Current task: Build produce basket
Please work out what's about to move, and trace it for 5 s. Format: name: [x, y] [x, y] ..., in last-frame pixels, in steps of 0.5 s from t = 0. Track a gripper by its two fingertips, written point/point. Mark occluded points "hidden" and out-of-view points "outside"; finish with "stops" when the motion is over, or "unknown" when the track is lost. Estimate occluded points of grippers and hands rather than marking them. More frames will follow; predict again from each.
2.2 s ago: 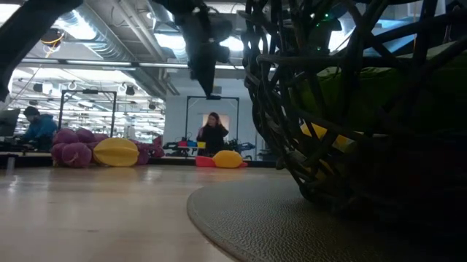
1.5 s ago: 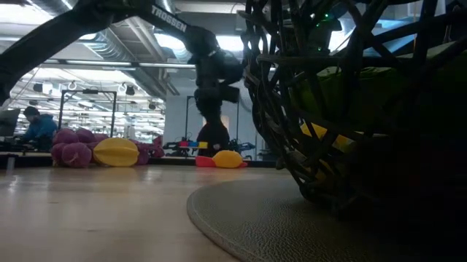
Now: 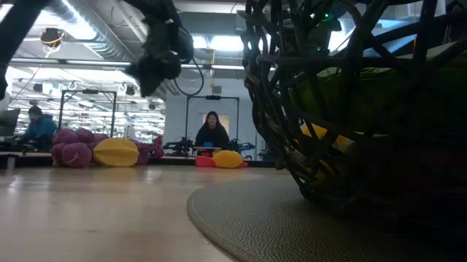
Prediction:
yellow starfruit: [116, 152] [116, 152] [116, 152] [116, 152] [130, 149] [180, 105] [226, 61] [251, 32] [261, 11] [262, 2] [261, 1]
robot's left gripper: [145, 99]/[149, 97] [128, 126]/[132, 126] [123, 142]/[126, 143] [116, 148]/[118, 149] [136, 143]/[136, 143] [175, 104]/[175, 104] [238, 28]/[238, 28] [254, 12]/[254, 12] outside outside outside
robot's right gripper: [304, 100]/[299, 103] [304, 100]/[299, 103] [304, 100]/[299, 103] [304, 100]/[299, 103] [304, 83]/[298, 90] [317, 36]/[308, 46] [340, 3]/[327, 15] outside outside outside outside

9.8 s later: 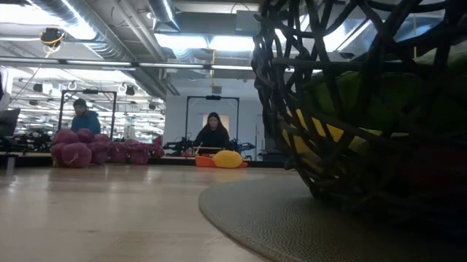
robot's left gripper: outside outside outside outside outside outside [228, 40]/[231, 34] [231, 55]/[230, 50] [226, 67]/[224, 65] [228, 76]/[226, 73] [228, 76]/[226, 74]
robot's right gripper: outside outside outside outside outside outside/[339, 0] [323, 56]/[331, 59] [316, 85]/[325, 86] [322, 90]/[333, 89] [324, 100]/[335, 99] [321, 129]/[333, 129]

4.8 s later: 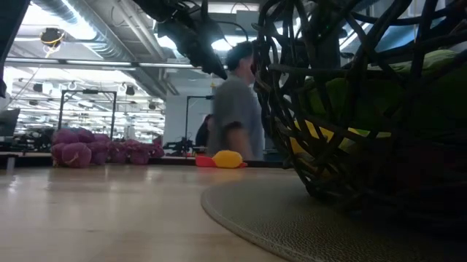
robot's right gripper: [328, 118]/[340, 118] [320, 139]/[332, 140] [318, 140]/[330, 141] [317, 140]/[329, 141] [320, 140]/[331, 141] [317, 148]/[328, 150] [318, 148]/[329, 150] [325, 150]/[337, 150] [328, 149]/[340, 150] [339, 149]/[351, 148] [334, 148]/[345, 147]

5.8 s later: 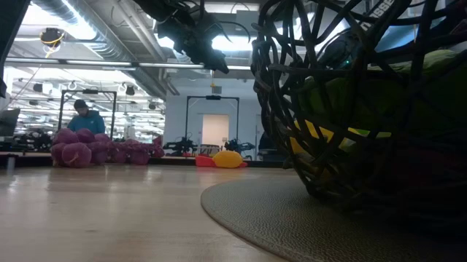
robot's right gripper: [332, 157]/[343, 157] [333, 156]/[341, 156] [330, 154]/[338, 154] [330, 154]/[339, 155] [328, 156]/[336, 157] [325, 146]/[334, 146] [325, 144]/[333, 144] [326, 145]/[335, 146] [327, 148]/[335, 149] [325, 150]/[333, 150] [329, 150]/[334, 151]

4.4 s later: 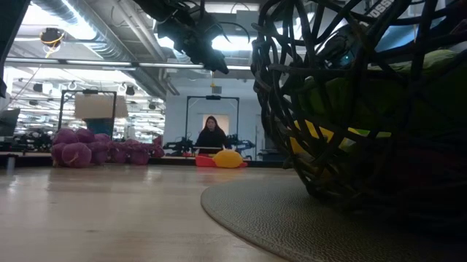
robot's left gripper: [229, 70]/[226, 67] [229, 69]/[226, 67] [229, 69]/[226, 67] [229, 69]/[226, 67] [229, 70]/[226, 67] [229, 70]/[226, 67] [229, 72]/[226, 69] [228, 77]/[227, 72] [236, 88]/[236, 84] [236, 93]/[236, 90] [236, 95]/[237, 93]
robot's right gripper: [324, 150]/[333, 150] [328, 150]/[335, 151] [332, 150]/[332, 150] [332, 151]/[332, 151] [327, 144]/[327, 144] [324, 127]/[324, 127] [322, 124]/[322, 124] [322, 122]/[322, 122] [320, 78]/[320, 78] [320, 81]/[320, 81] [309, 74]/[310, 79]

